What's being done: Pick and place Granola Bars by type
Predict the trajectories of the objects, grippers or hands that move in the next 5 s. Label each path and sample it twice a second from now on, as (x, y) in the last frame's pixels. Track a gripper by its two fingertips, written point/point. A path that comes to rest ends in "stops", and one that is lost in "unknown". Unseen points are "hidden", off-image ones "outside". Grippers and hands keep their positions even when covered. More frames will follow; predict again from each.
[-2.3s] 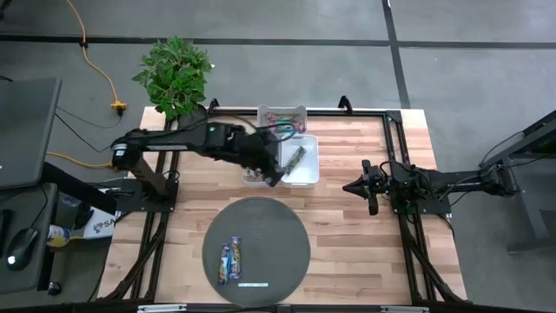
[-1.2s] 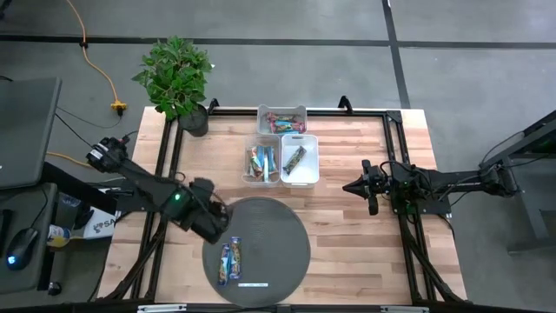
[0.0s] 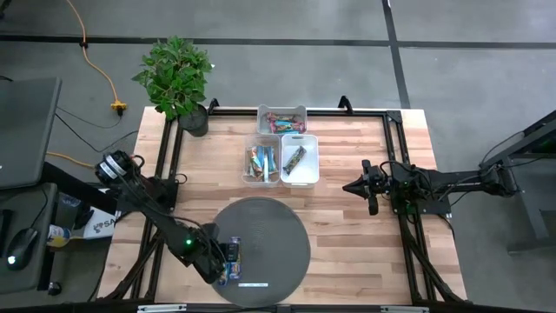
light blue granola bar: (224, 264) (224, 264) (224, 264) (224, 264) (226, 265) (227, 265) (230, 263) (244, 255) (277, 229) (298, 169) (303, 165)
robot's left gripper: (218, 255)/(227, 256) (218, 255)/(227, 256) (220, 255)/(229, 256) (220, 255)/(229, 256) (221, 257)/(230, 258) (224, 257)/(227, 257) (223, 254)/(226, 254) (243, 248)/(246, 248) (283, 218)/(285, 219) (299, 158)/(301, 158) (310, 157)/(312, 157)

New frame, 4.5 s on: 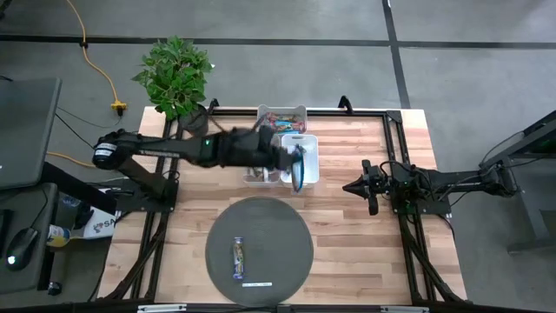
robot's left gripper: (299, 158)/(301, 158) (310, 157)/(312, 157) (302, 153)/(304, 153) (299, 155)/(302, 155) (299, 154)/(302, 155) (296, 153)/(305, 156) (299, 150)/(307, 154) (291, 151)/(298, 156) (249, 180)/(259, 186) (220, 220)/(231, 222) (218, 250)/(230, 251)

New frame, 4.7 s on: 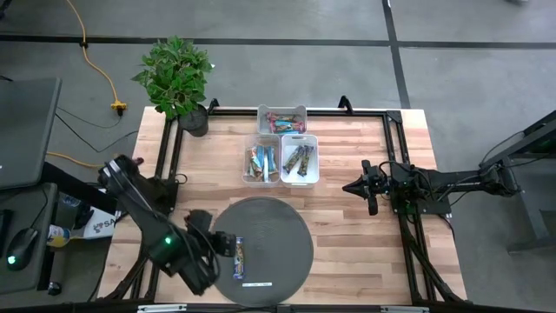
dark blue and yellow granola bar: (238, 258) (238, 258) (238, 258) hidden hidden hidden hidden hidden (281, 230) (302, 198) (305, 164)
robot's left gripper: (214, 235)/(226, 237) (221, 255)/(233, 256) (226, 259)/(238, 260) (232, 254)/(243, 254) (235, 250)/(246, 251) (235, 255)/(246, 256) (238, 256)/(245, 256) (239, 254)/(244, 255) (265, 238)/(270, 240) (298, 196)/(302, 199) (312, 155)/(316, 157)

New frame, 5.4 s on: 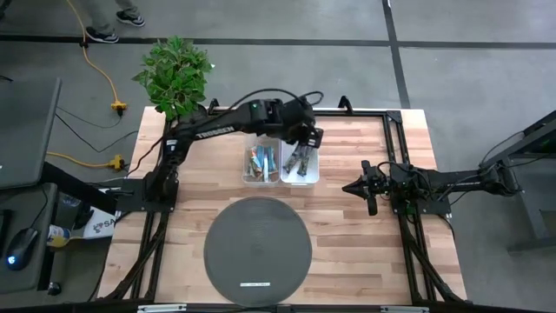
dark blue and yellow granola bar: (301, 151) (301, 161) (309, 162) stops
robot's left gripper: (303, 137)/(308, 138) (293, 156)/(297, 157) (294, 159)/(298, 160) (299, 160)/(303, 161) (315, 158)/(318, 159) (320, 143)/(322, 144) (302, 135)/(302, 135) (268, 141)/(268, 141) (249, 172)/(249, 172) (215, 169)/(215, 169) (207, 179)/(207, 179)

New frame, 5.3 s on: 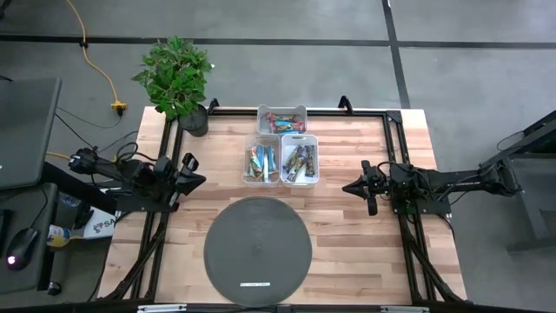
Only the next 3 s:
robot's left gripper: (206, 180)/(206, 180) (213, 176)/(213, 176) (217, 174)/(217, 174) (223, 173)/(223, 173) stops

